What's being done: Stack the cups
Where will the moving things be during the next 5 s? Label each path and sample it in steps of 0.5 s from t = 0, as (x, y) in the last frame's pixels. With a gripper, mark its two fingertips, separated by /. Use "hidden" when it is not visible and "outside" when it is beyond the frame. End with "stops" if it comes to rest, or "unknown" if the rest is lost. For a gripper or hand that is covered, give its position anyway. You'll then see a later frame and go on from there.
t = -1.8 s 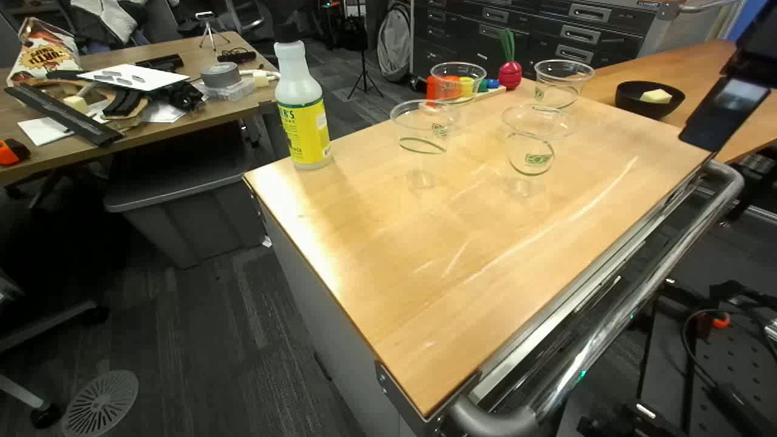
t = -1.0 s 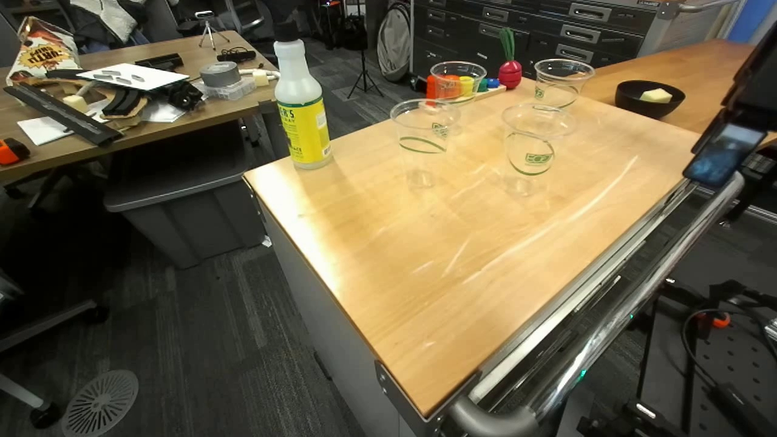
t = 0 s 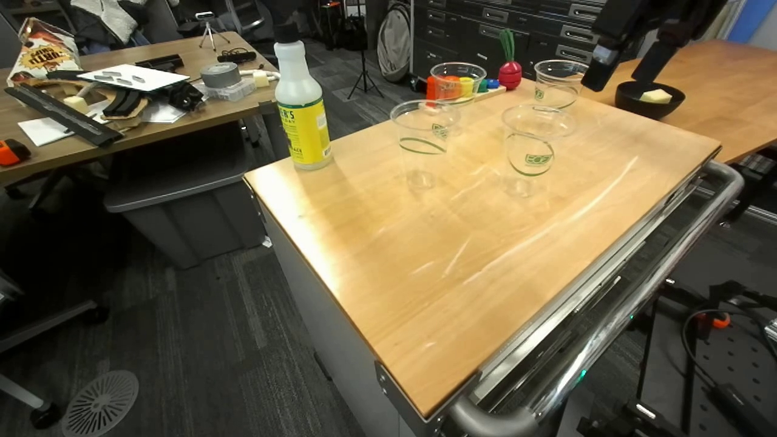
clear plastic cup: (533, 148) (533, 147) (534, 146) (533, 136) (530, 107) (527, 78) (566, 38) (598, 9) (591, 30) (575, 55) (558, 81)
black robot gripper: (591, 87)/(640, 81) (574, 102)/(615, 96) (558, 117)/(590, 110) (547, 117)/(572, 111) (551, 86)/(567, 83) (555, 54)/(562, 55) outside outside (623, 17)/(629, 19) (605, 38)/(611, 41) (582, 55)/(596, 62)

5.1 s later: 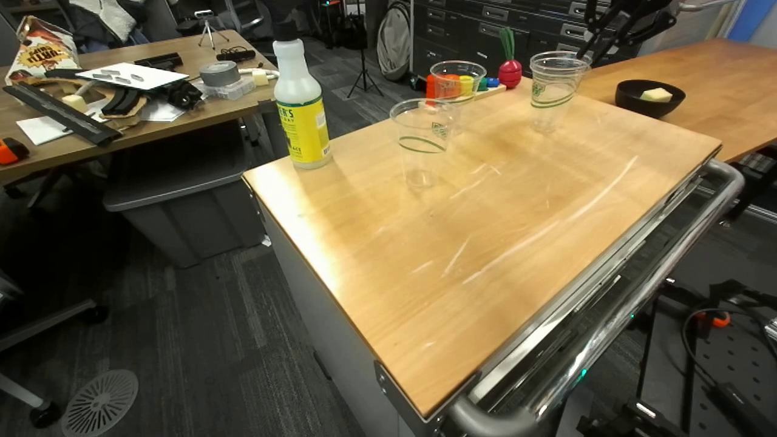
clear plastic cup: (554, 87) (557, 90) (559, 91) (559, 91) (559, 91) (550, 84) (541, 78) (508, 36) (467, 17) (442, 47) (442, 48)
clear plastic cup: (554, 93) (557, 94) (559, 95) (559, 95) (559, 95) (549, 89) (540, 83) (508, 40) (467, 22) (442, 52) (442, 53)
black robot gripper: (577, 58)/(592, 67) (572, 31)/(611, 56) (570, 34)/(612, 59) (568, 53)/(605, 70) (567, 72)/(597, 81) (566, 66)/(585, 73) (566, 61)/(572, 64) outside outside (464, 30)/(470, 33) (464, 30)/(470, 33)

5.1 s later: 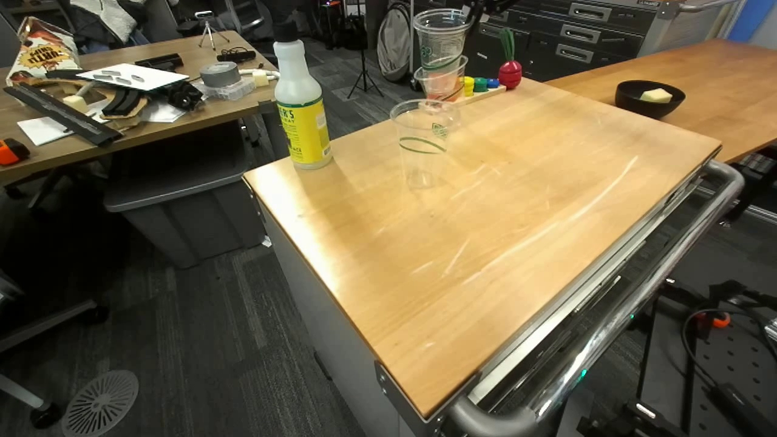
clear plastic cup: (442, 49) (453, 70) (455, 87) (456, 87) (456, 87) (457, 87) (457, 87) (449, 80) (423, 47) (407, 23) (426, 33)
clear plastic cup: (442, 53) (454, 75) (455, 92) (456, 92) (456, 92) (457, 92) (457, 92) (450, 85) (423, 52) (406, 29) (425, 40)
clear plastic cup: (444, 92) (456, 96) (455, 96) (455, 96) (455, 96) (456, 96) (456, 96) (450, 90) (422, 59) (404, 36) (423, 48)
black robot gripper: (464, 30)/(470, 33) (469, 39)/(483, 42) (458, 22)/(504, 36) (459, 22)/(511, 39) (455, 46)/(512, 57) (455, 71)/(503, 77) (470, 75)/(495, 81) (472, 72)/(478, 74) outside outside (470, 1)/(477, 4)

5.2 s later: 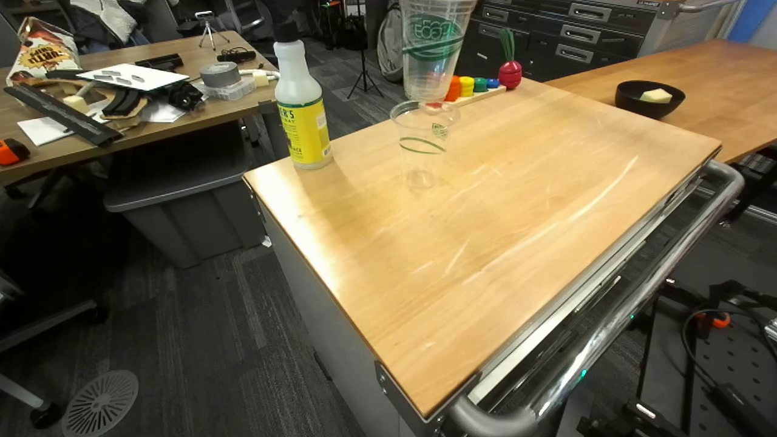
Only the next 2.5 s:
clear plastic cup: (433, 38) (443, 74) (439, 90) (431, 124) (427, 131) (426, 131)
clear plastic cup: (432, 45) (442, 81) (439, 96) (430, 129) (426, 136) (426, 136)
clear plastic cup: (431, 52) (442, 88) (439, 102) (430, 133) (426, 140) (426, 140)
black robot gripper: (470, 1)/(477, 4) (470, 37)/(478, 41) (463, 52)/(472, 56) (440, 54)/(484, 57) outside outside

